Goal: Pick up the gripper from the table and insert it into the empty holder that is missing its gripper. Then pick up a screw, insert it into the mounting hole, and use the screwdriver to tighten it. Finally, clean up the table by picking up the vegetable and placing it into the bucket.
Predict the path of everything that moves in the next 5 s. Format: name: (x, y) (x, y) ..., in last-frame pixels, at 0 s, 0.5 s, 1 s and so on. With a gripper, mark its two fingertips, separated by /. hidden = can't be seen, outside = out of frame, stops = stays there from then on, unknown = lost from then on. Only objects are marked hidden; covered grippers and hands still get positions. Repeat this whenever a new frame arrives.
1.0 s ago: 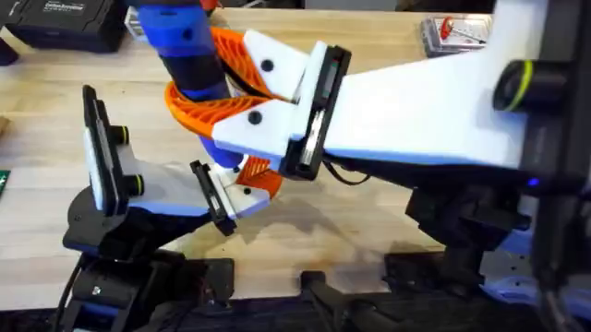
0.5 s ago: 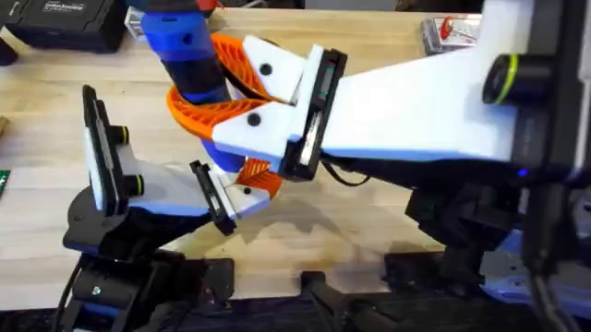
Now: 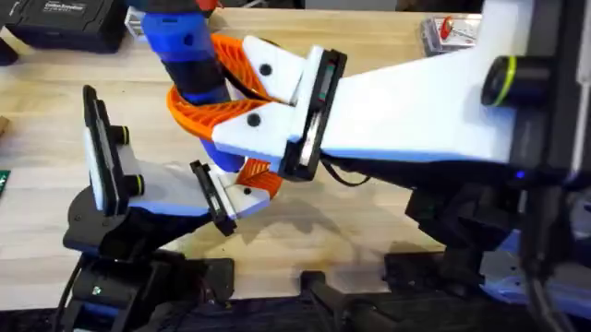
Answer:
blue electric screwdriver: (198, 85) (199, 86) (200, 87) (210, 72) (231, 39) hidden hidden (391, 91) stops
left gripper: (284, 162)/(284, 165) (284, 162)/(284, 165) (284, 162)/(284, 165) (284, 162)/(284, 165) (284, 162)/(284, 165) (284, 162)/(284, 165) (279, 157)/(288, 171) (258, 144)/(286, 172) (221, 132)/(269, 148) (221, 147)/(264, 163) (226, 153)/(262, 169)
right gripper: (185, 44)/(172, 89) (186, 45)/(173, 89) (187, 46)/(174, 90) (198, 32)/(183, 70) (253, 13)/(236, 37) (389, 68)/(381, 102) (389, 58)/(367, 107) (406, 51)/(368, 101) (415, 51)/(367, 97) stops

